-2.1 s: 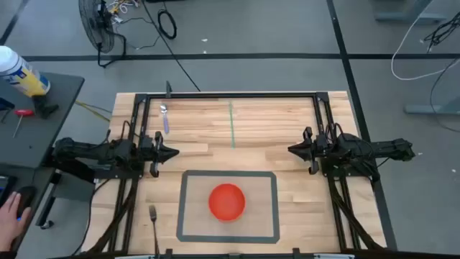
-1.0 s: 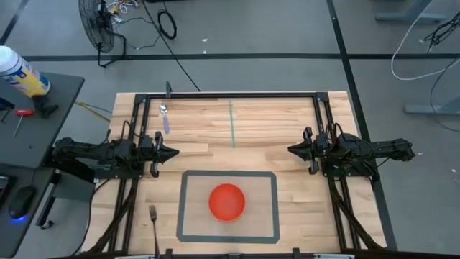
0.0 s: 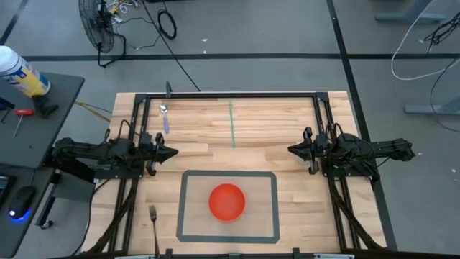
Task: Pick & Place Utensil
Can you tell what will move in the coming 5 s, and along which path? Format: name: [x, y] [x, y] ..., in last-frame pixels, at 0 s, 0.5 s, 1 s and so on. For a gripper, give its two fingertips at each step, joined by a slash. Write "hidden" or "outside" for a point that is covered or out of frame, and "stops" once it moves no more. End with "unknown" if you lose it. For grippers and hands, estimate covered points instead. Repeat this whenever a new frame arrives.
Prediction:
metal fork: [155, 230] [155, 230] [155, 230] [155, 230] [155, 230] [155, 230] [155, 230] [155, 230] [157, 225] [162, 217] [164, 217]
robot's left gripper: [178, 151]/[178, 152] [177, 172]/[177, 172] [175, 189]/[175, 190] [170, 212]/[170, 212] [173, 236]/[173, 236] [158, 225]/[159, 227] [152, 225]/[158, 229] [148, 226]/[153, 231] [157, 223]/[160, 226] [171, 211]/[173, 213] [168, 213]/[170, 217]

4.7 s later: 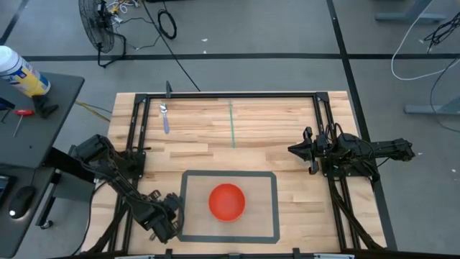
metal fork: [163, 217] [165, 217] [165, 217] [165, 220] [169, 220] [180, 216] hidden hidden hidden hidden [216, 200]
robot's left gripper: [170, 212]/[171, 215] [163, 217]/[166, 221] [162, 220]/[164, 222] [162, 217]/[163, 219] [164, 216]/[164, 216] [173, 218]/[173, 219] [203, 202]/[203, 203] [212, 200]/[212, 200] [217, 197]/[217, 198] stops

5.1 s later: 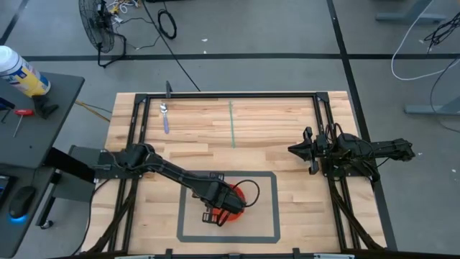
robot's left gripper: [216, 198]/[215, 199] [215, 199]/[215, 199] [216, 200]/[216, 200] [216, 200]/[216, 201] [216, 198]/[216, 202] [217, 197]/[216, 202] [213, 170]/[213, 176] [179, 120]/[183, 125] [162, 114]/[167, 115] [162, 124]/[166, 125] [162, 120]/[169, 120]

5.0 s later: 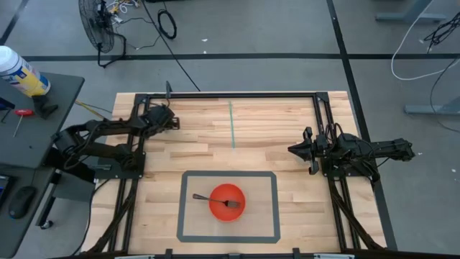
spoon with purple handle: hidden hidden [168, 123] [179, 132] [196, 147] [210, 164] [214, 189] [217, 200] [222, 196] stops
robot's left gripper: [161, 121]/[168, 120] [162, 122]/[167, 122] [166, 125]/[169, 126] [176, 135]/[179, 136] [190, 147]/[192, 149] [206, 167]/[207, 170] [208, 189]/[207, 193] [201, 206]/[201, 210] [214, 192]/[214, 196] stops

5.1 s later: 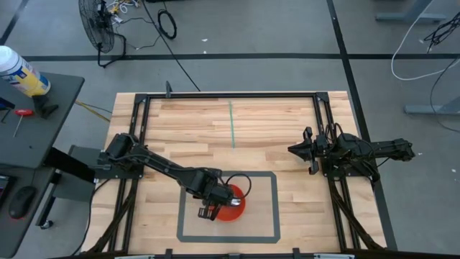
green straw: [232, 124] [232, 124] [232, 124] [232, 124] [232, 124] [232, 124] [232, 124] [230, 125] [226, 128] [221, 130] [211, 129]
robot's left gripper: [217, 195]/[216, 198] [218, 195]/[217, 199] [218, 194]/[217, 199] [218, 190]/[217, 198] [221, 162]/[221, 170] [236, 132]/[241, 137] [230, 131]/[237, 135] [230, 137]/[234, 139] [230, 142]/[231, 142] [215, 138]/[216, 139] [200, 140]/[201, 140]
robot's right gripper: [289, 150]/[289, 148] [289, 150]/[289, 148] [289, 150]/[289, 148] [289, 150]/[289, 148] [289, 150]/[288, 148] [289, 150]/[288, 148] [289, 150]/[289, 148] [289, 150]/[289, 148] [289, 150]/[289, 148] [295, 140]/[295, 139] [291, 150]/[291, 149]

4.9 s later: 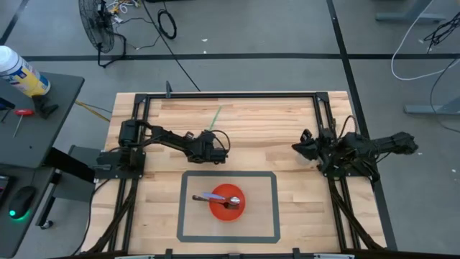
green straw: [211, 128] [212, 135] [214, 142] stops
gray translucent cup: [308, 153] [308, 153] [308, 153] [308, 153] [308, 153] [308, 153] [307, 153] [307, 151] [305, 149] [301, 145] [297, 142]
robot's left gripper: [202, 140]/[203, 140] [204, 146]/[205, 147] [210, 154]/[213, 156] [220, 143]/[225, 148] [224, 139]/[230, 145] stops
robot's right gripper: [294, 147]/[293, 146] [281, 161]/[281, 159] [284, 176]/[283, 172] [311, 181]/[310, 168] [306, 199]/[317, 187] [301, 182]/[317, 178] [299, 168]/[317, 165] [295, 162]/[312, 160] [293, 155]/[310, 155] [290, 148]/[307, 149] [282, 141]/[298, 140]

